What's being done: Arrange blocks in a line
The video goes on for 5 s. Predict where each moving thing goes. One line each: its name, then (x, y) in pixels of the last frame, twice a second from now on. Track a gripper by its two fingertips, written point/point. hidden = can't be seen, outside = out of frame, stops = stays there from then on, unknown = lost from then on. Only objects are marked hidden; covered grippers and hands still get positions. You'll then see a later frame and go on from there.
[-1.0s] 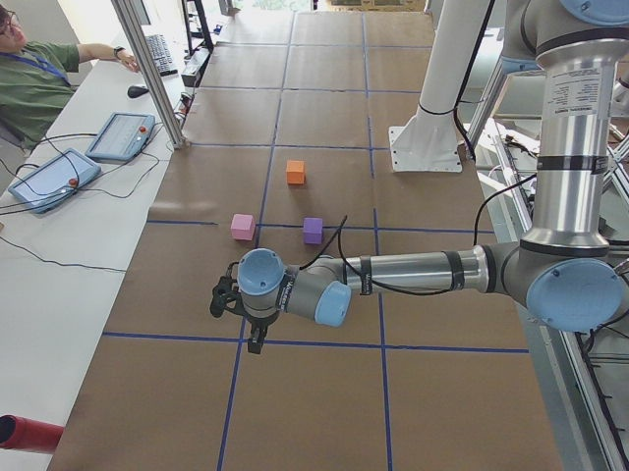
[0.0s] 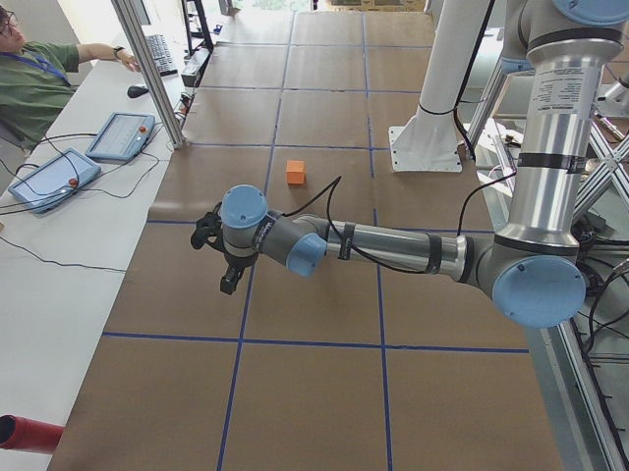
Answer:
orange block: (296, 173) (296, 173) (296, 173) (296, 173) (296, 173) (296, 173) (291, 193) (287, 215) (284, 228) stops
black robot gripper: (226, 292)/(231, 286) (232, 233)/(238, 228) (249, 187)/(254, 184) (272, 171)/(276, 168) (284, 175)/(288, 173) (296, 180)/(300, 177) (292, 201)/(296, 197) (288, 223)/(292, 217) (279, 235)/(283, 229) (265, 235)/(269, 229) (248, 246)/(253, 240)

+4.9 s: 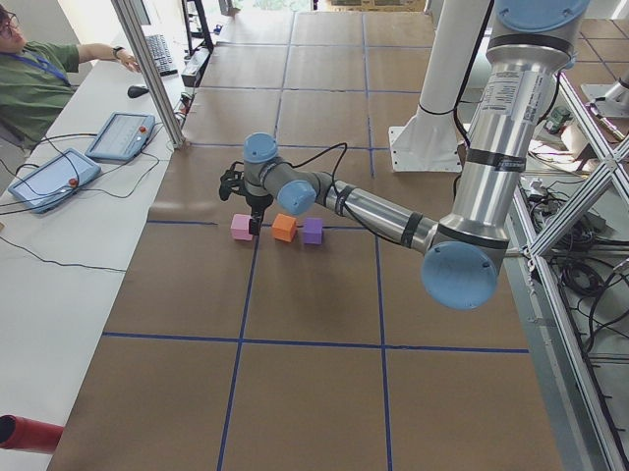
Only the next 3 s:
black robot gripper: (253, 235)/(258, 229) (234, 299)/(239, 291) (253, 360)/(256, 350) (251, 359)/(255, 349) (250, 358)/(254, 349) stops

